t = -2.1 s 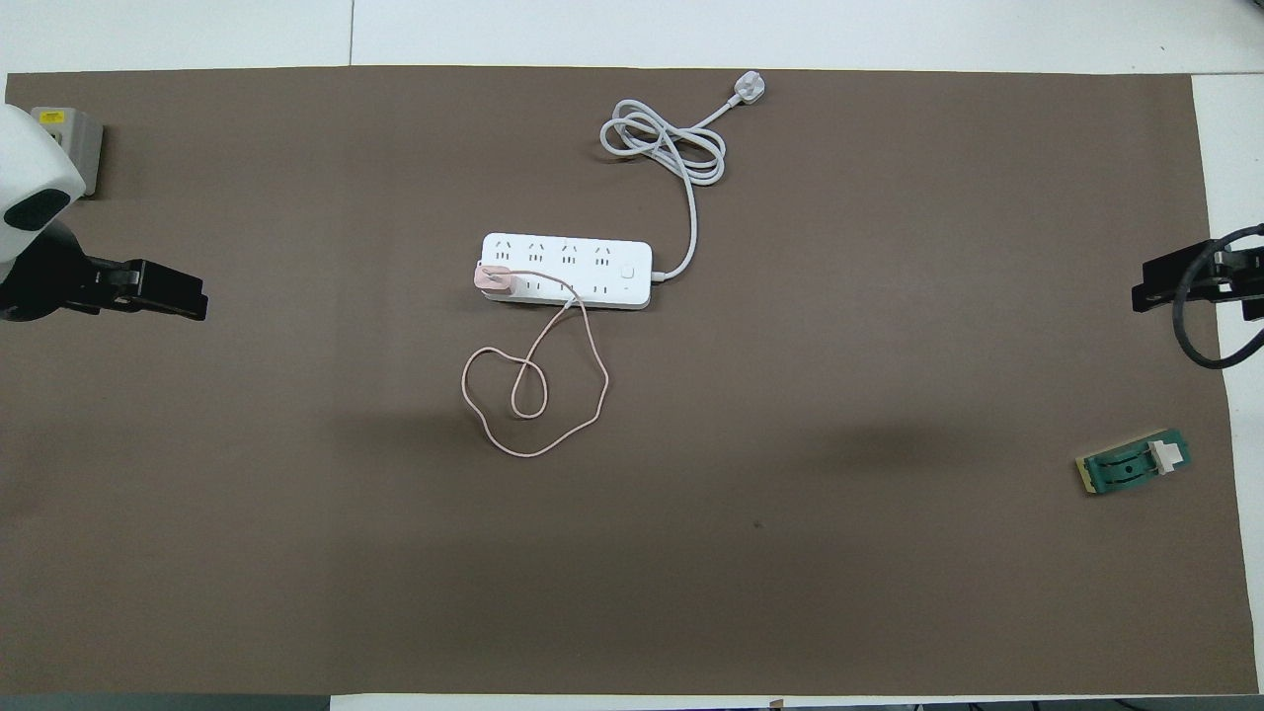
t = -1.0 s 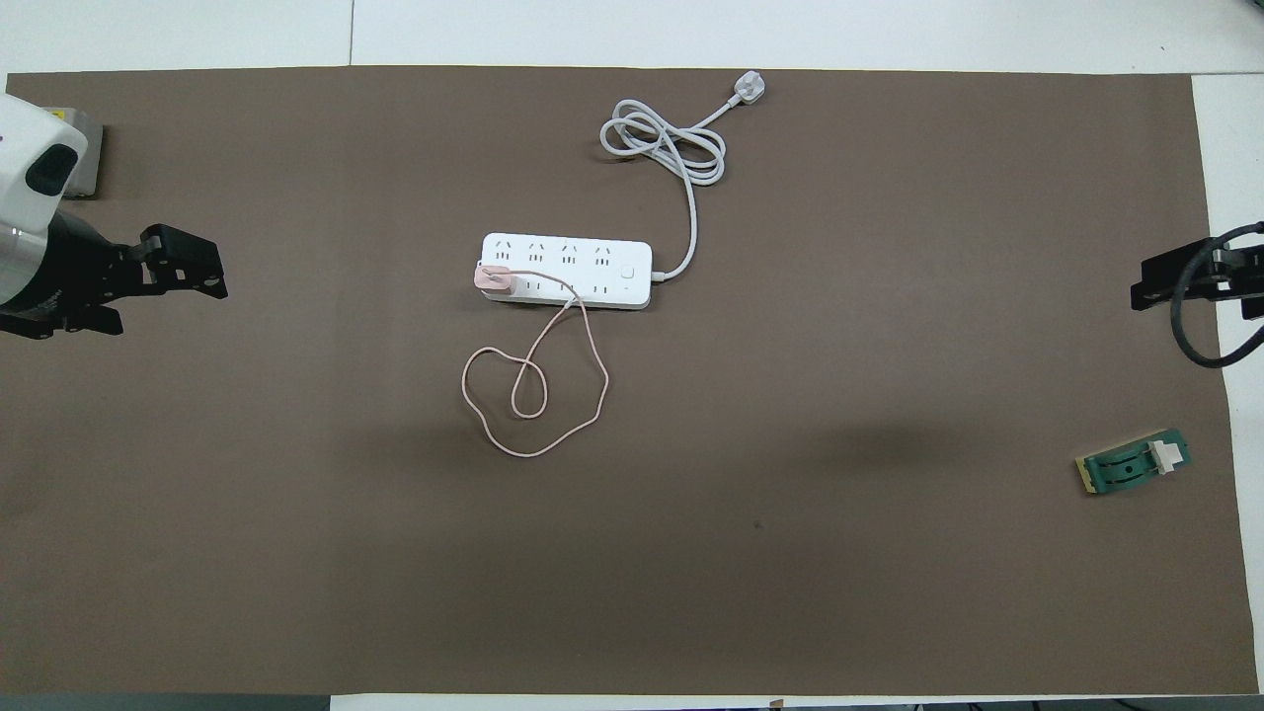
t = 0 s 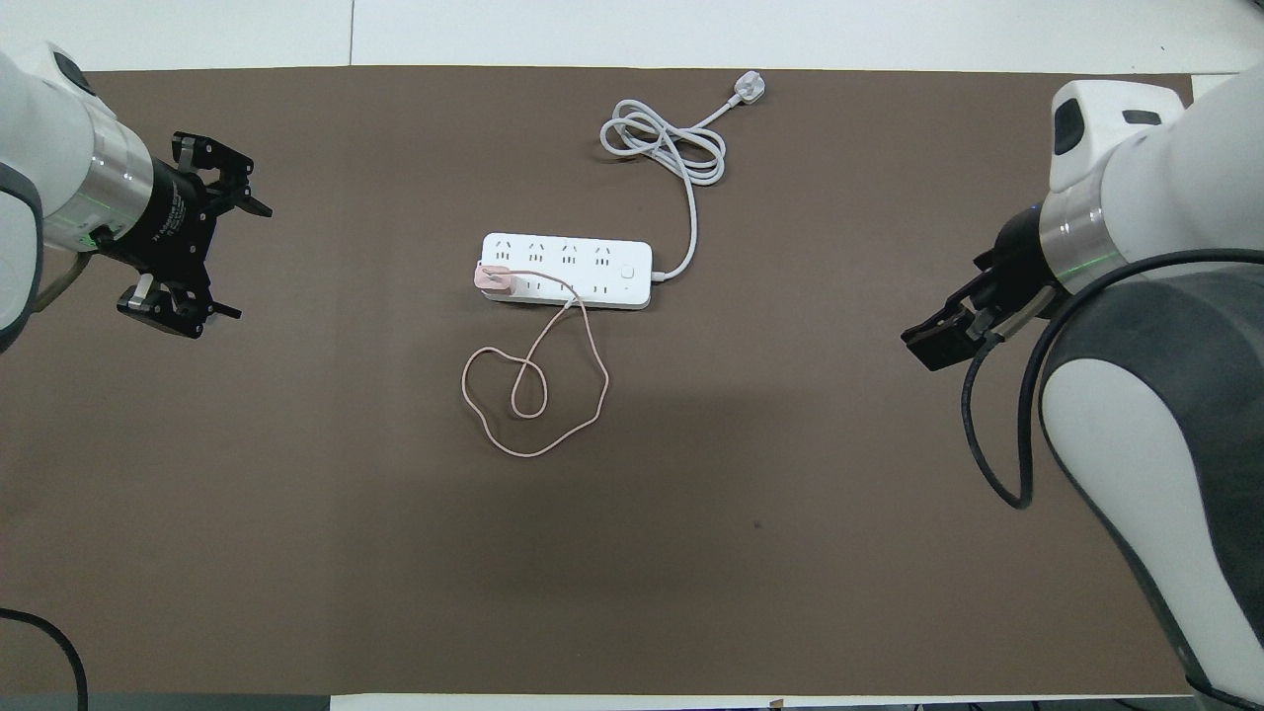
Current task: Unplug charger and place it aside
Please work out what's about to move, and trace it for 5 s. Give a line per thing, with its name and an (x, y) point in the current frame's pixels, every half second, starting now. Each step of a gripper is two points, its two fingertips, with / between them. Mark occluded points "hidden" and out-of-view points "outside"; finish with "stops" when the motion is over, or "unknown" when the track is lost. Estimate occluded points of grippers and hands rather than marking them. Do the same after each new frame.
robot's left gripper: (256, 214)/(227, 307) (335, 216)/(318, 307) (420, 220)/(412, 305) (460, 213)/(455, 290) (479, 205)/(477, 277) (491, 222)/(488, 291) (508, 250)/(502, 319) (494, 254)/(489, 323) stops
robot's right gripper: (986, 270)/(919, 338) (817, 252)/(794, 335) (704, 262)/(693, 340) (678, 251)/(669, 323) (649, 257)/(652, 327) (652, 241)/(653, 309) (622, 236)/(623, 304) stops

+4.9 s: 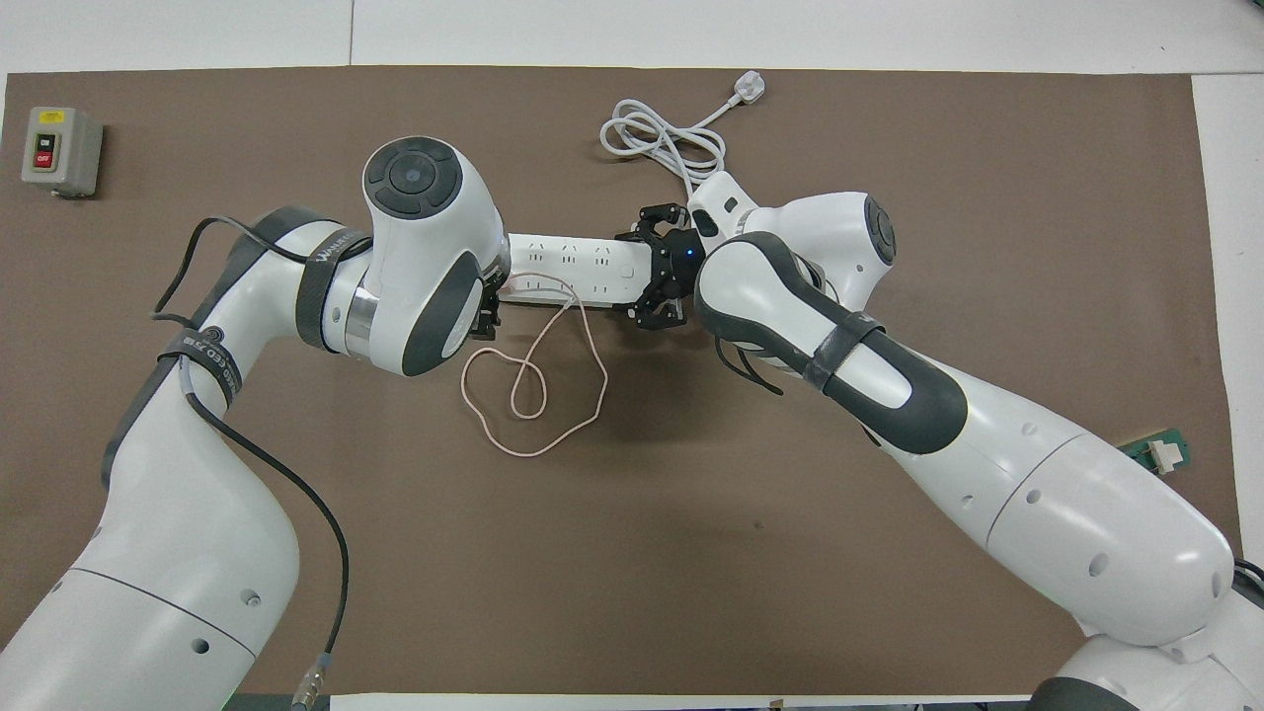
pink charger with cable: (494, 278) (494, 280) (490, 275) (473, 263) (453, 249) (393, 268) (287, 325) (219, 391) (246, 391) (273, 391) (273, 392)
robot's left gripper: (496, 262)/(492, 316) (497, 268)/(495, 291) (496, 267)/(495, 289) (469, 236)/(465, 261) (457, 233)/(448, 257) (346, 267)/(320, 281) (269, 341)/(240, 351) (230, 388)/(203, 393) (267, 392)/(248, 392) (283, 390)/(267, 389) (275, 392)/(261, 390)
robot's right gripper: (620, 243)/(618, 304) (620, 243)/(618, 304) (620, 243)/(618, 304) (620, 243)/(618, 304) (616, 236)/(614, 302) (612, 204)/(611, 278) (742, 186)/(738, 264) (991, 246)/(957, 328) (1109, 303)/(1021, 338) (1135, 332)/(1038, 345) (1159, 323)/(1060, 325)

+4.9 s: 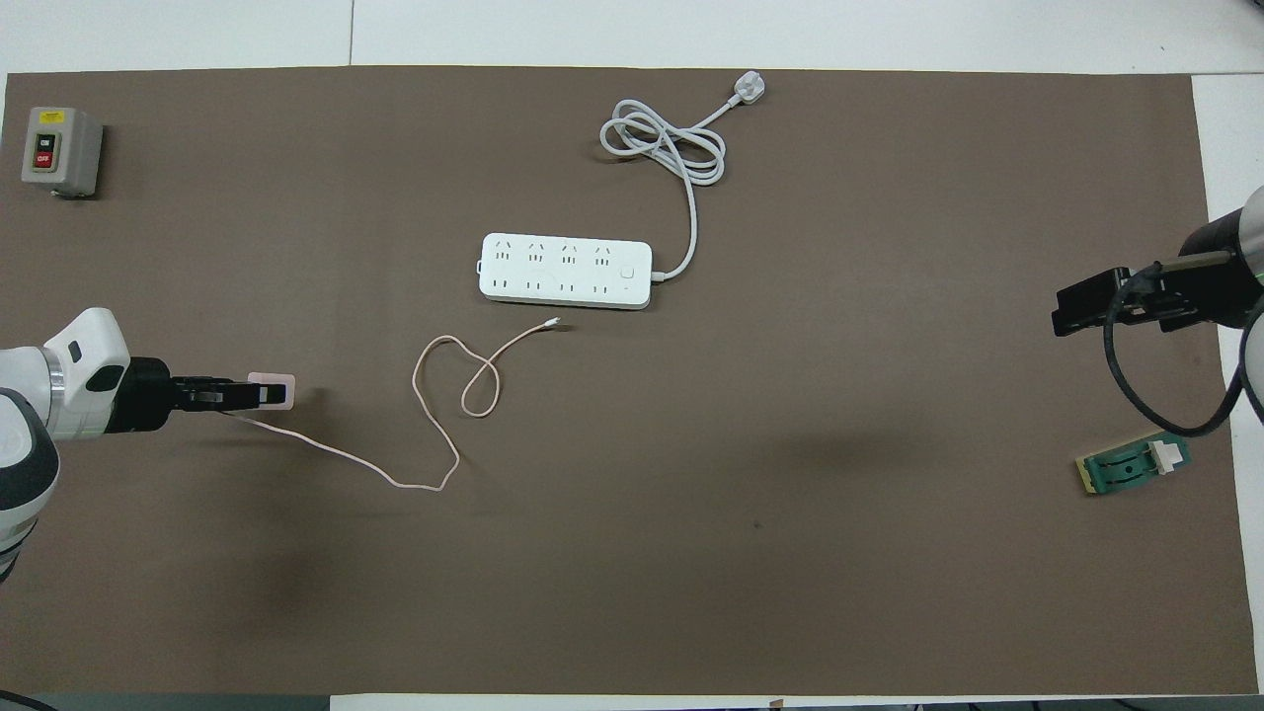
pink charger with cable: (271, 391) (288, 395) (290, 413) stops
robot's left gripper: (277, 391)/(263, 390) (281, 397)/(254, 394) (247, 376)/(206, 369) (183, 311)/(114, 325) (110, 289)/(10, 315) (56, 309)/outside (67, 308)/outside stops
robot's right gripper: (1161, 320)/(1061, 323) (1185, 332)/(1081, 324) outside/(1165, 314) stops

